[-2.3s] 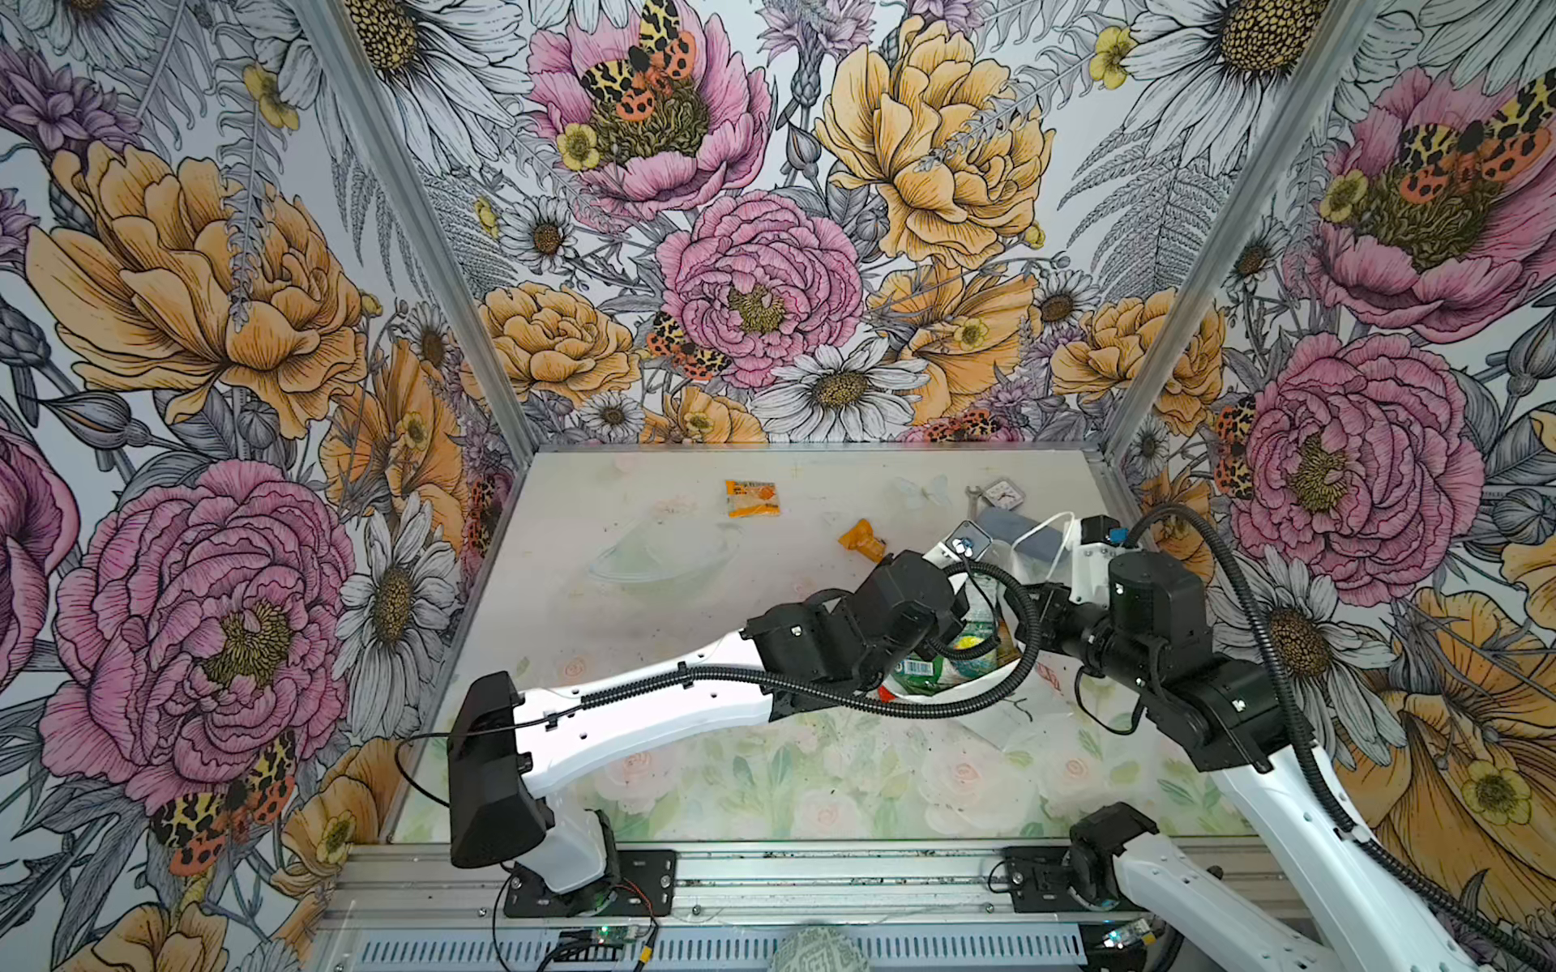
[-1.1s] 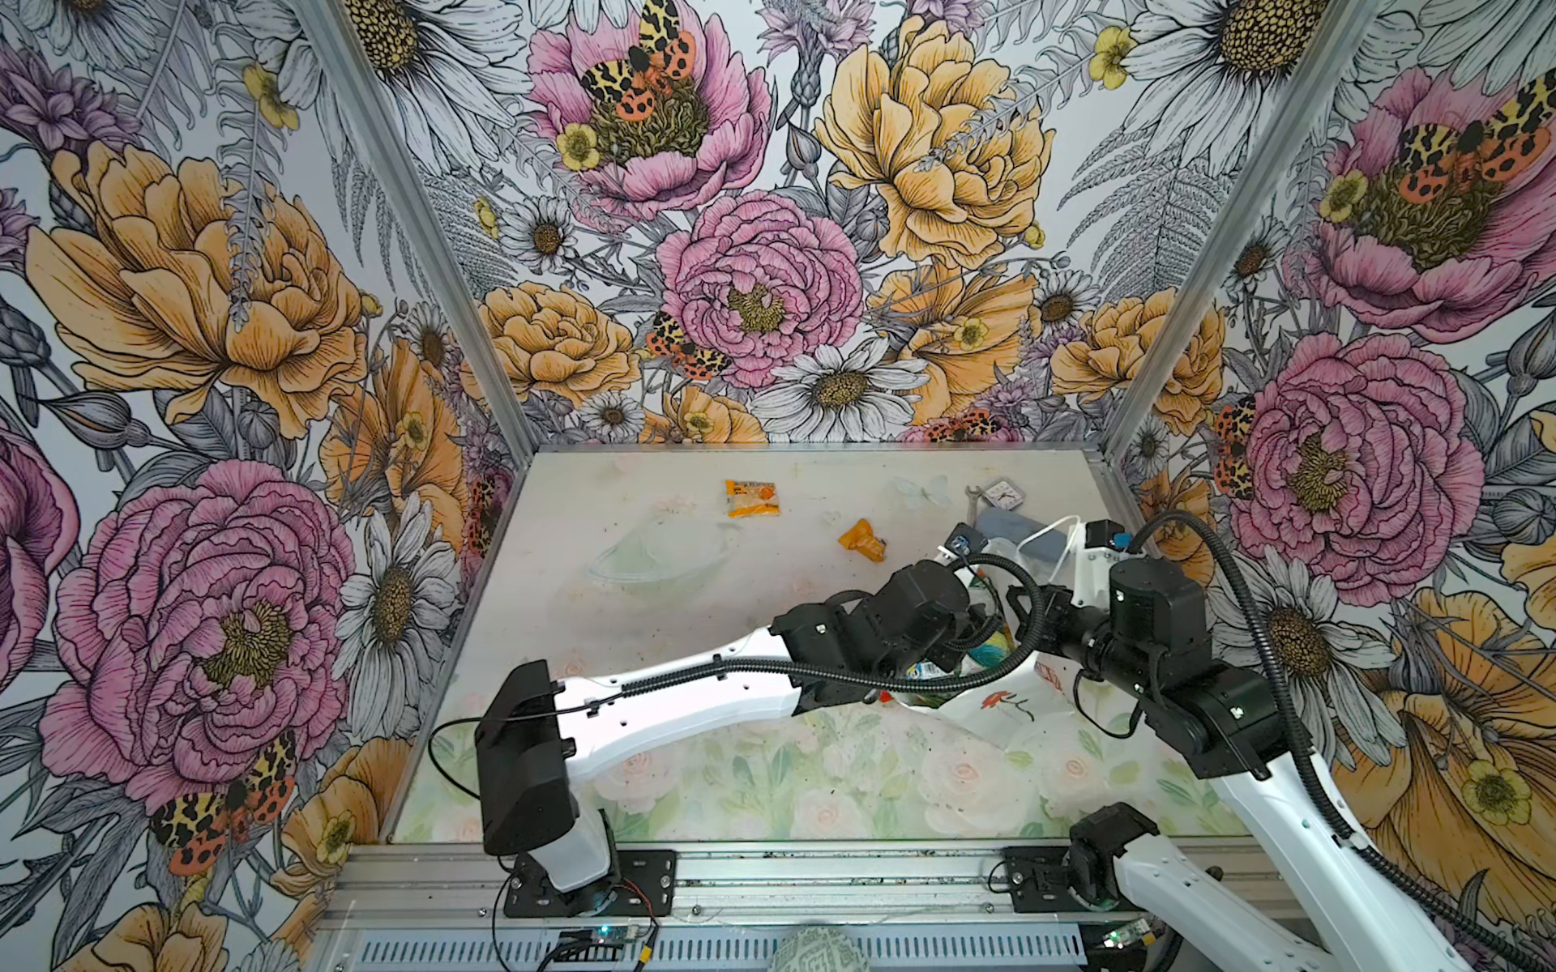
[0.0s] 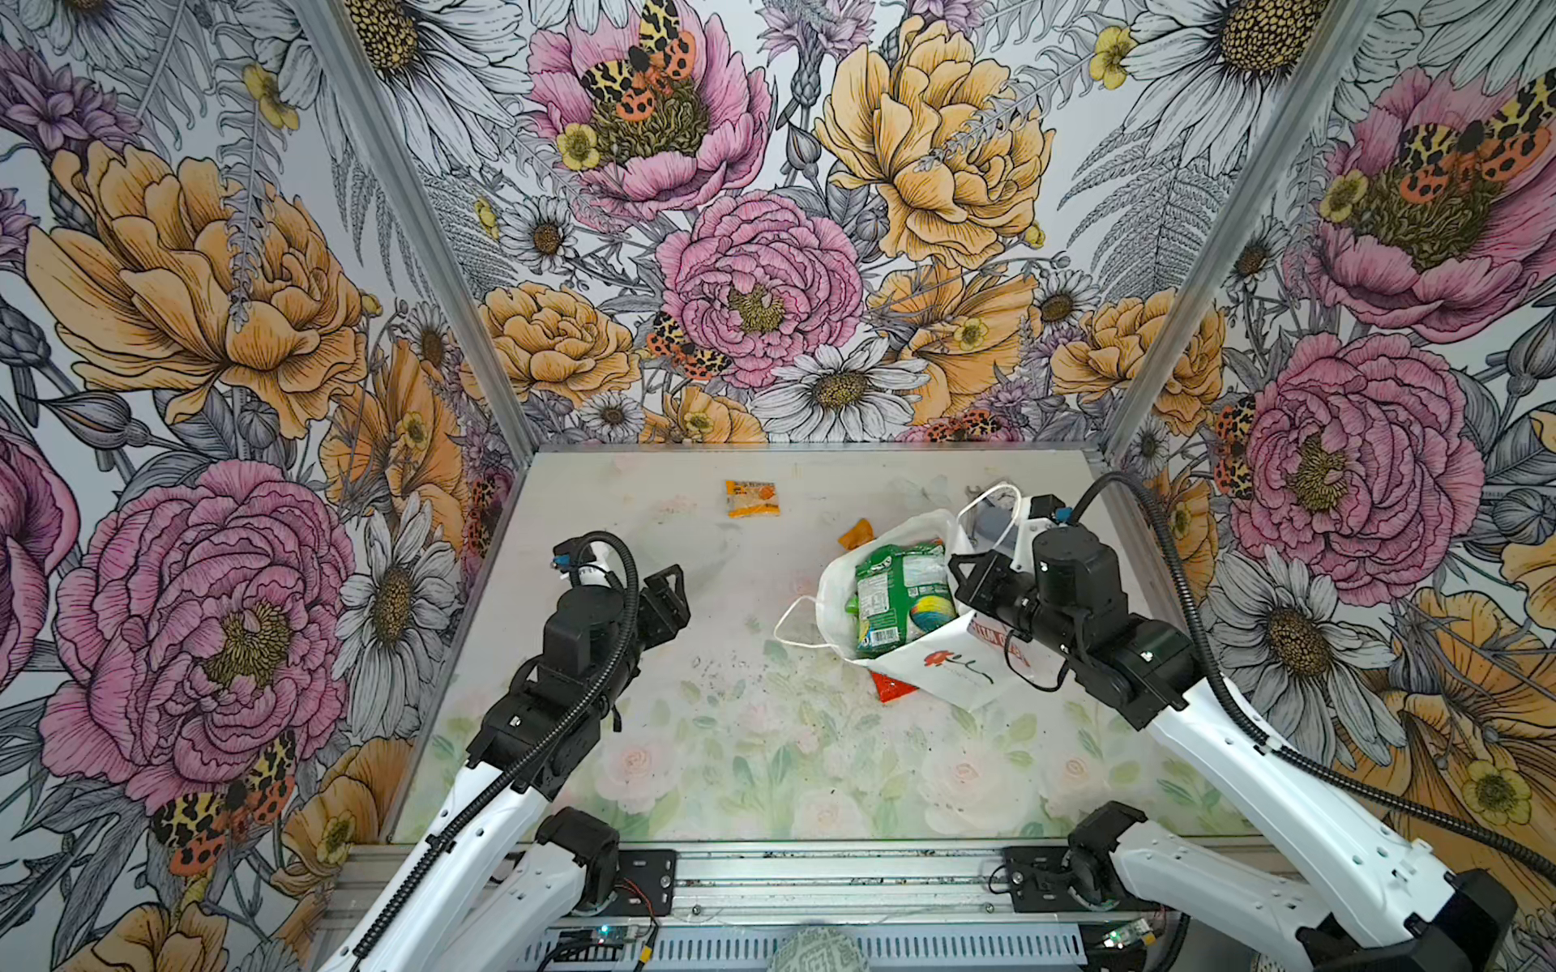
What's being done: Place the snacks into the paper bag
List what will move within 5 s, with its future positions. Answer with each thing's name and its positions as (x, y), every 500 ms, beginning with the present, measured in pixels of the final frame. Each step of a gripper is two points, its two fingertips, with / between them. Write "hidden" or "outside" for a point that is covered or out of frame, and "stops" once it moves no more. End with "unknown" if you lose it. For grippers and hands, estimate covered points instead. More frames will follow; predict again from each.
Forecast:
white paper bag with flower print: (926, 610) (963, 608) (989, 612) stops
green snack pack: (900, 598) (948, 580) (977, 577) stops
red snack packet: (892, 666) (892, 666) (892, 666) (892, 666) (892, 666) (896, 665) (899, 665) (880, 669) (826, 652) (810, 604) (827, 544)
robot's left gripper: (636, 589)/(680, 571) (665, 600)/(706, 580) (729, 626)/(771, 610) (796, 671)/(839, 657) (845, 673)/(882, 660) (874, 666)/(893, 659) (883, 663)/(885, 663) (868, 670)/(869, 670) (817, 644)/(818, 644) (734, 614)/(735, 614) (806, 548)/(807, 548)
robot's right gripper: (955, 560)/(955, 560) (1021, 563)/(1021, 563) (1056, 572)/(1056, 572) (1074, 586)/(1074, 586) (1072, 588)/(1072, 588) (1071, 590)/(1071, 590) (1071, 589)/(1071, 589) (1069, 589)/(1069, 589) (1065, 585)/(1065, 585) stops

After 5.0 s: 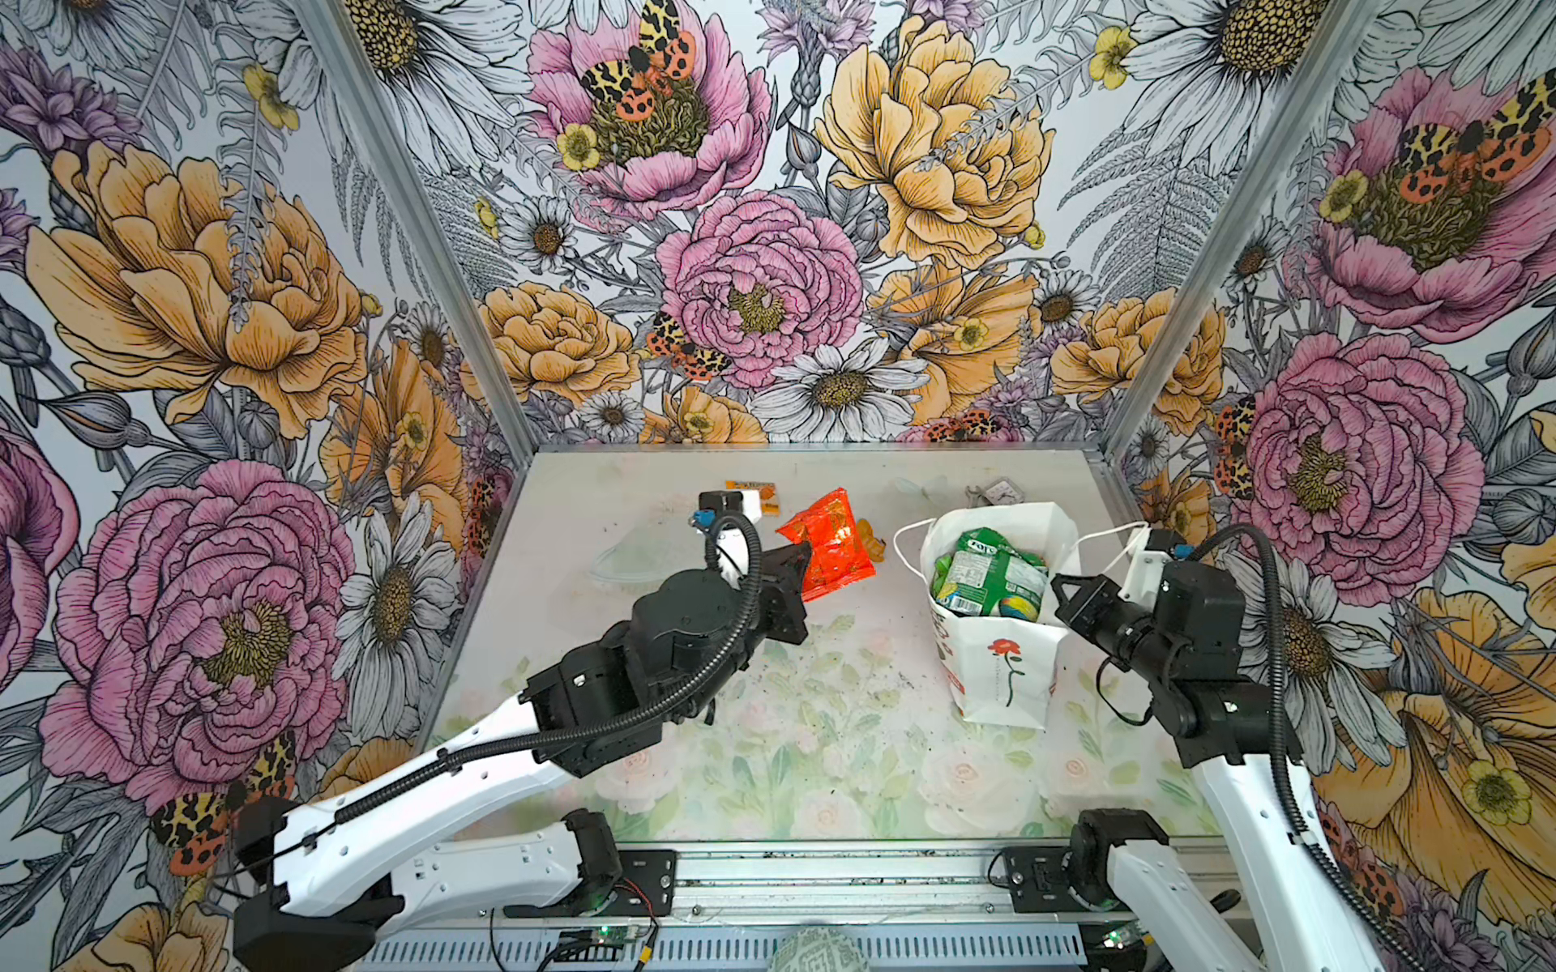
red snack packet: (827, 544) (932, 526) (994, 529) (1014, 558) stops
robot's left gripper: (806, 548)/(808, 548) (926, 517)/(928, 517) (989, 529)/(991, 530) (998, 544)/(999, 545) (999, 545)/(1000, 546) (990, 546)/(1008, 552) (978, 525)/(1015, 541) (807, 480)/(860, 488) (663, 493)/(703, 476) (683, 494)/(713, 475) (710, 508)/(737, 491)

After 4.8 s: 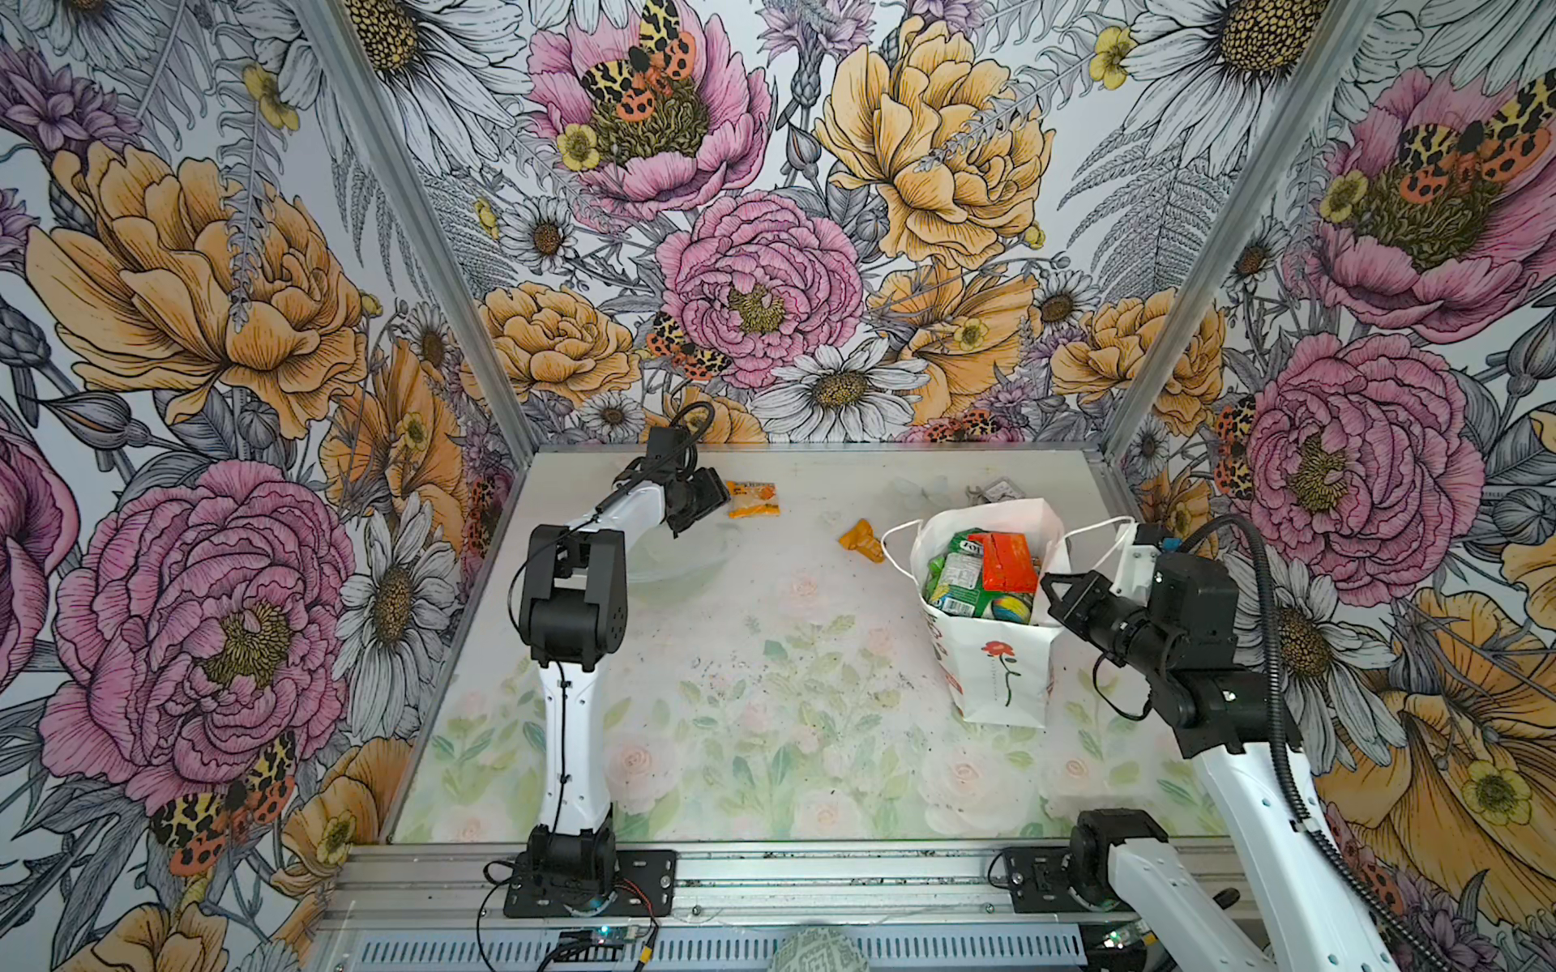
orange and white snack packet: (751, 498) (751, 498) (749, 498) (744, 525) (722, 581) (733, 617) (756, 626) (845, 525) (933, 511) (976, 532) (988, 552)
robot's left gripper: (700, 511)/(727, 492) (726, 506)/(748, 493) (738, 504)/(740, 502) (730, 529)/(731, 528) (705, 585)/(707, 584) (709, 625)/(711, 624) (729, 640)/(731, 639) (805, 528)/(808, 528) (920, 505)/(924, 506) (953, 518)/(956, 519) (982, 563)/(985, 564)

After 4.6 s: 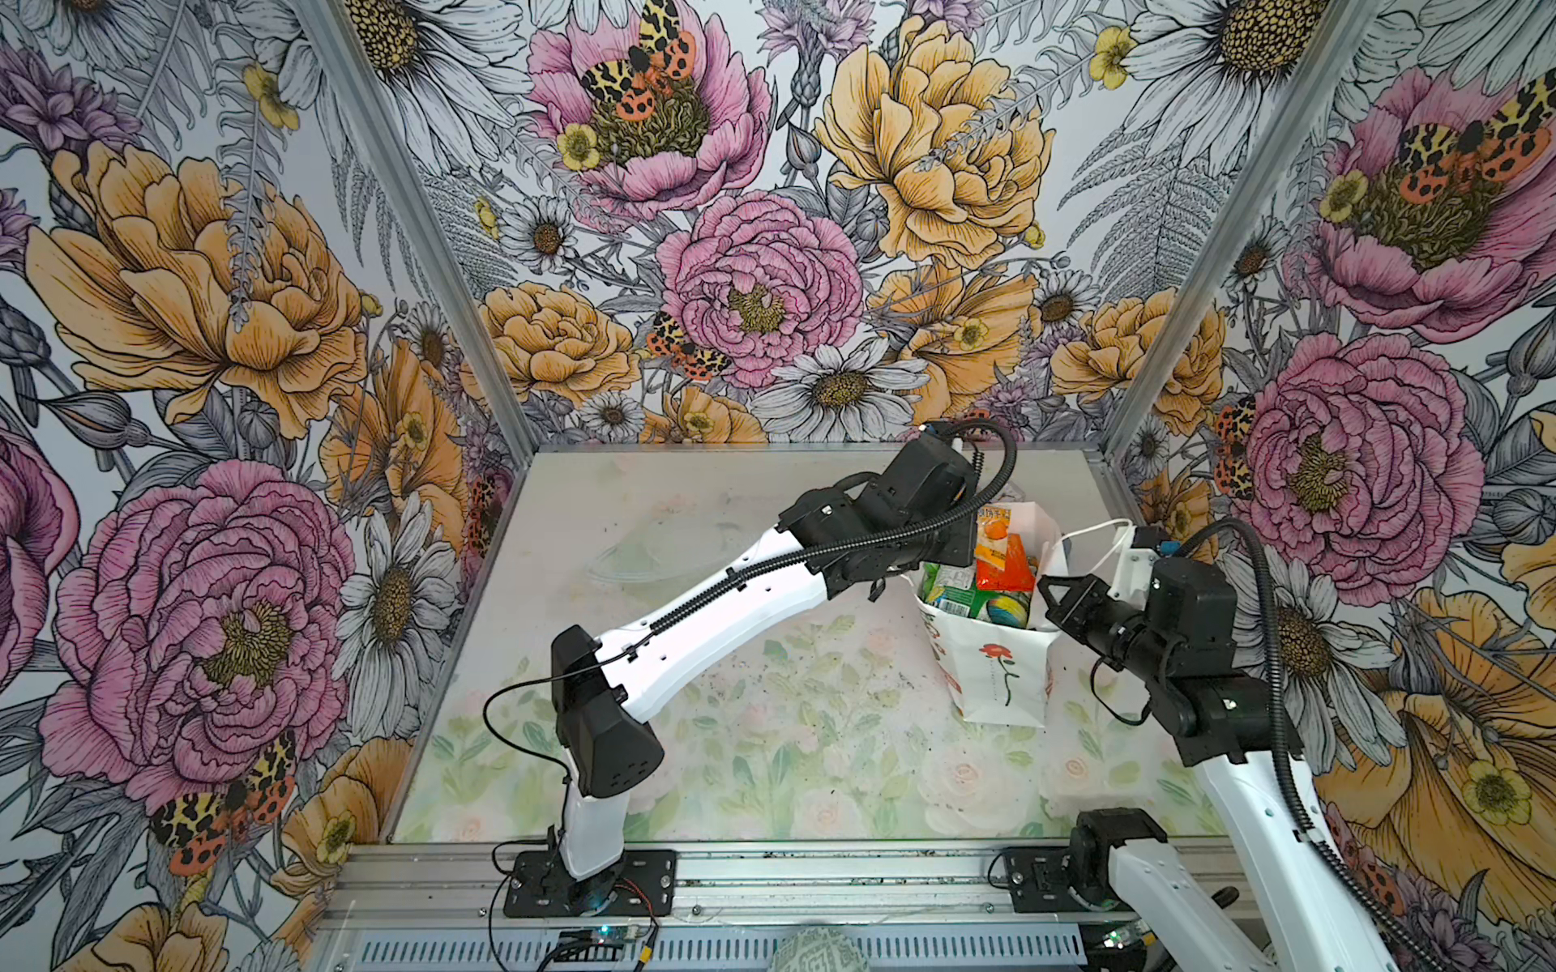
orange and white snack packet: (982, 537) (990, 556) (997, 574) (1002, 586) stops
robot's left gripper: (962, 526)/(965, 526) (982, 570)/(985, 571) (982, 578)/(990, 581) (974, 574)/(999, 582) (969, 552)/(1000, 563) (861, 490)/(909, 504) (745, 502)/(792, 493) (788, 523)/(832, 512) (810, 552)/(857, 535) (842, 544)/(879, 529) (850, 542)/(862, 539)

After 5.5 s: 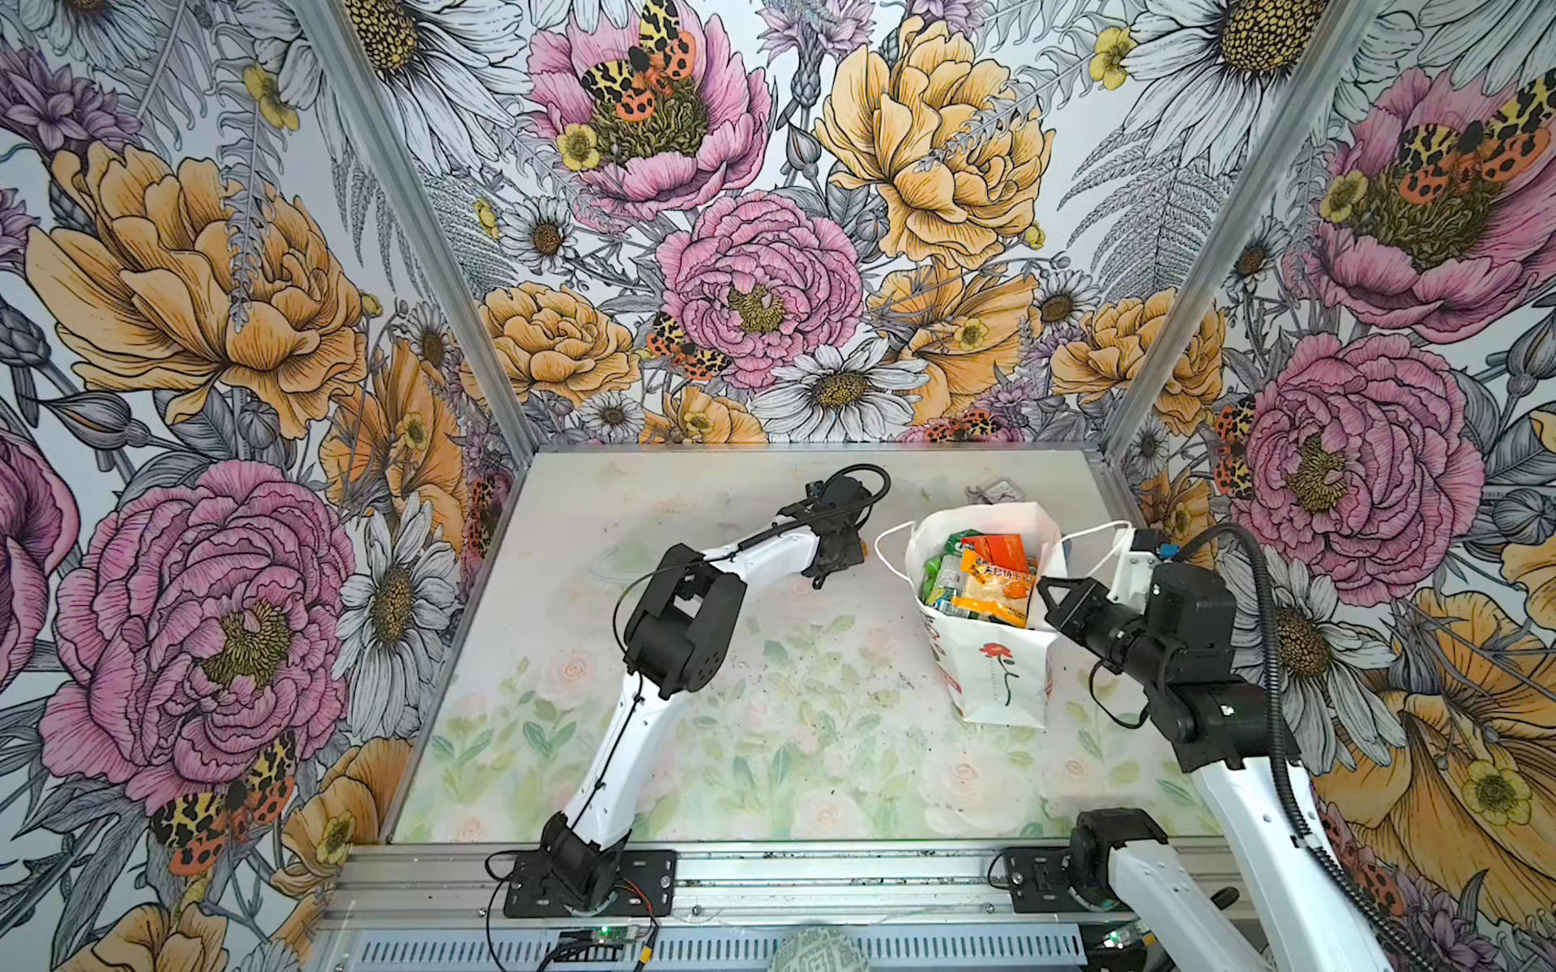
small orange snack packet: (853, 549) (824, 581) (783, 605) (778, 564) (821, 507) (927, 498) hidden hidden (987, 559) stops
robot's left gripper: (837, 556)/(837, 556) (809, 578)/(809, 578) (773, 597)/(774, 597) (767, 564)/(767, 564) (805, 508)/(805, 508) (917, 495)/(917, 495) (978, 512)/(978, 512) (998, 539)/(999, 539) (977, 546)/(977, 546) (956, 555)/(967, 556) (949, 533)/(975, 538)

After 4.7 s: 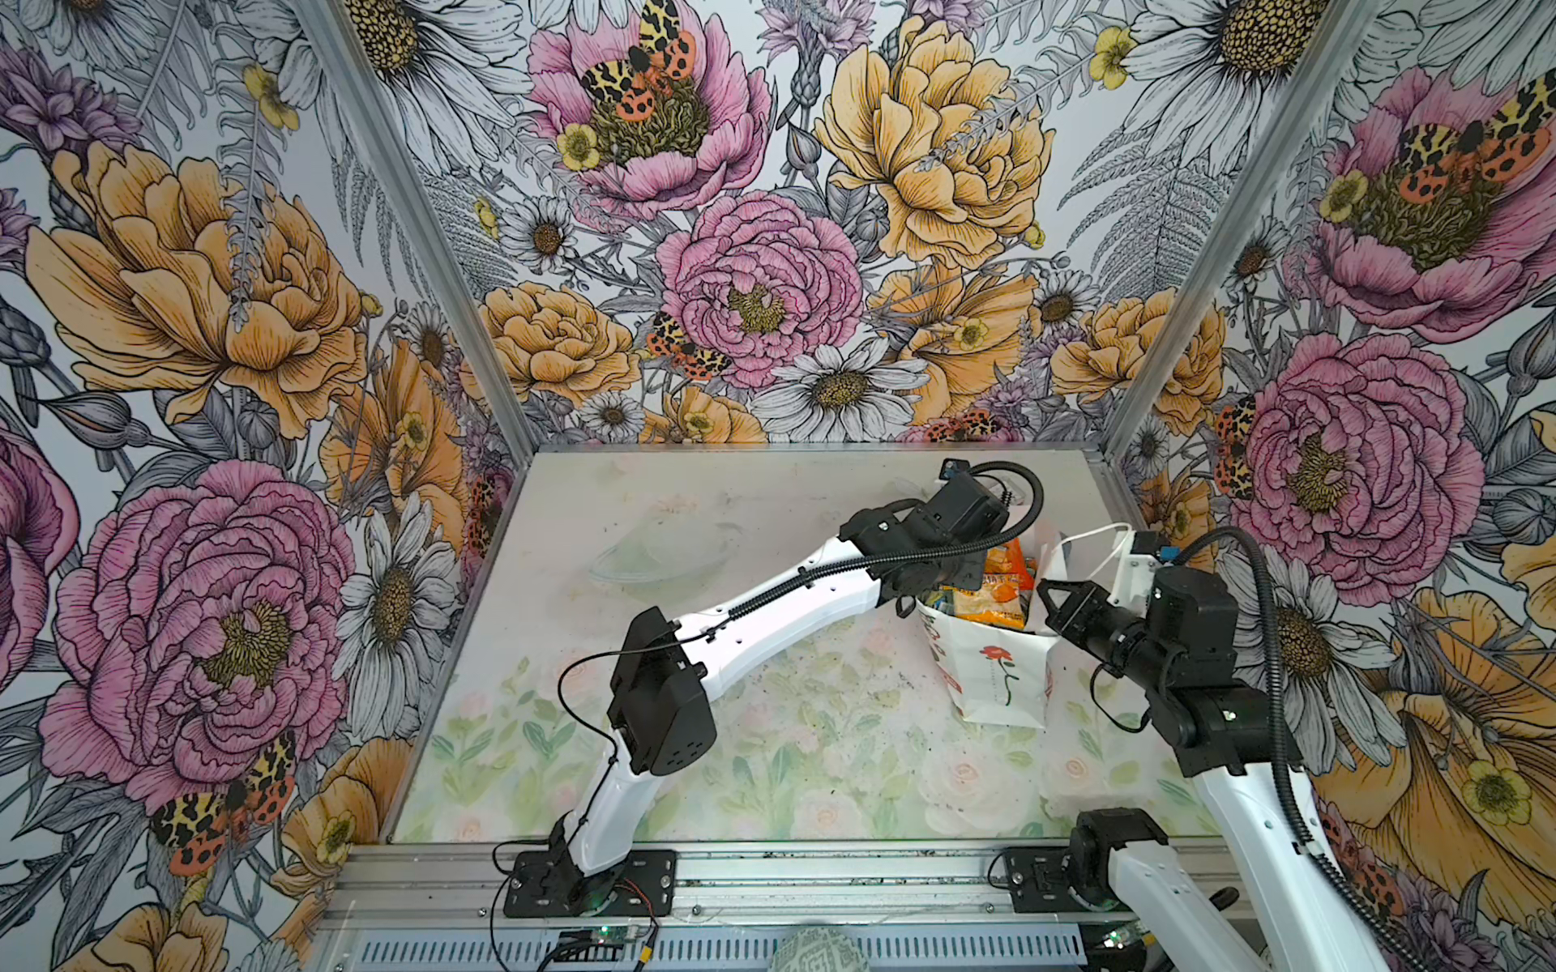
white paper bag with flower print: (989, 610) (989, 610) (989, 610) (989, 610) (981, 610) (925, 606) (841, 600) stops
green snack pack: (970, 586) (970, 586) (970, 586) hidden (958, 598) (910, 599) (832, 600) (839, 591) stops
red snack packet: (999, 561) (999, 561) (999, 561) (999, 561) (992, 563) (934, 557) (846, 547) (863, 542) stops
orange and white snack packet: (989, 595) (989, 595) (989, 595) (989, 595) (985, 603) (935, 608) (856, 610) (865, 598) stops
small orange snack packet: (987, 559) (985, 556) (985, 556) (985, 556) (980, 558) (928, 553) (846, 544) (860, 541) stops
robot's left gripper: (952, 552)/(970, 555) (927, 515)/(959, 520) (894, 537)/(927, 542) (899, 555)/(925, 559) (925, 569)/(926, 569) (894, 546)/(895, 546) (793, 566)/(793, 566) (810, 556)/(810, 556) (803, 549)/(820, 545) (777, 544)/(841, 531) (791, 514)/(864, 505)
robot's right gripper: (1041, 586)/(1041, 586) (1041, 586)/(1041, 586) (1041, 586)/(1041, 586) (1041, 586)/(1041, 586) (1038, 585)/(1038, 585) (970, 563)/(970, 563) (877, 573)/(877, 573) (894, 565)/(894, 565) (898, 544)/(930, 551) (894, 530)/(941, 537) (924, 524)/(979, 522)

